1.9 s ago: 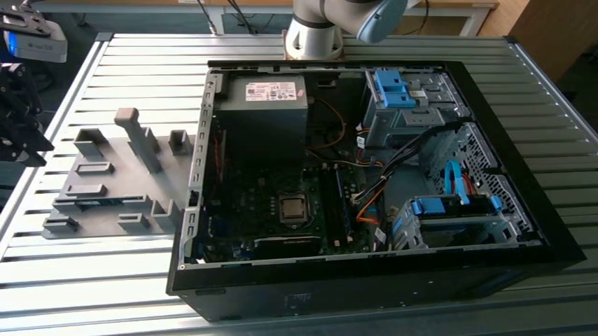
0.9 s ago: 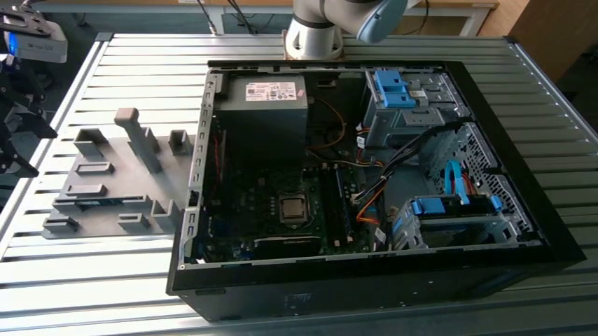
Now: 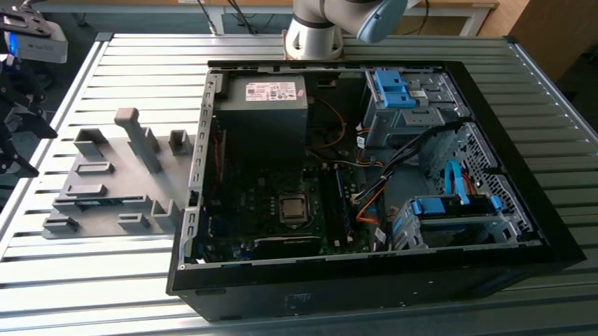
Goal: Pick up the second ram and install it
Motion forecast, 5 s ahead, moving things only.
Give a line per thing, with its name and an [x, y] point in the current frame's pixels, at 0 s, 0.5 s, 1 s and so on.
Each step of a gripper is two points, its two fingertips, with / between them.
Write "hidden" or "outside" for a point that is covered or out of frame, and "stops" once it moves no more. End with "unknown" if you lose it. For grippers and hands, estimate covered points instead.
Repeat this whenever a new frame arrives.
gripper: [50, 139]/[33, 175] [50, 139]/[34, 175] [49, 144]/[37, 171] [48, 151]/[41, 166] [45, 157]/[44, 160] [44, 158]/[44, 159] [44, 158]/[44, 159] [46, 156]/[43, 161] [47, 152]/[42, 165] stops

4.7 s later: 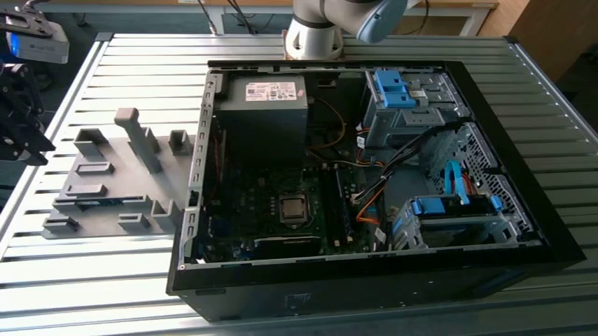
gripper: [48, 151]/[42, 164] [49, 151]/[42, 164] [50, 148]/[41, 166] [52, 149]/[43, 166] [54, 151]/[45, 168] [55, 152]/[46, 169] [55, 152]/[47, 169] [56, 153]/[47, 170] [56, 153]/[48, 171] [60, 157]/[52, 174] [60, 158]/[53, 175]

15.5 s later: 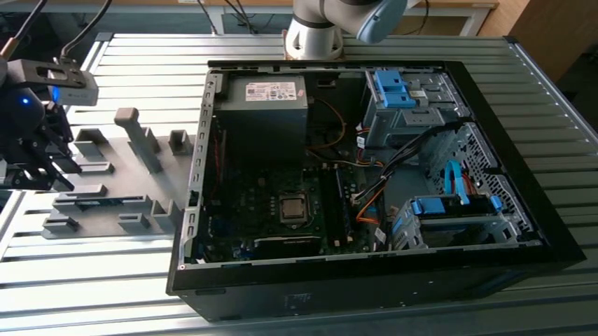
gripper: [75, 173]/[68, 189] [76, 173]/[69, 190] [78, 176]/[71, 192] [79, 177]/[72, 193] [79, 177]/[72, 193] [80, 178]/[73, 194] [81, 179]/[74, 195] [82, 180]/[76, 196] stops

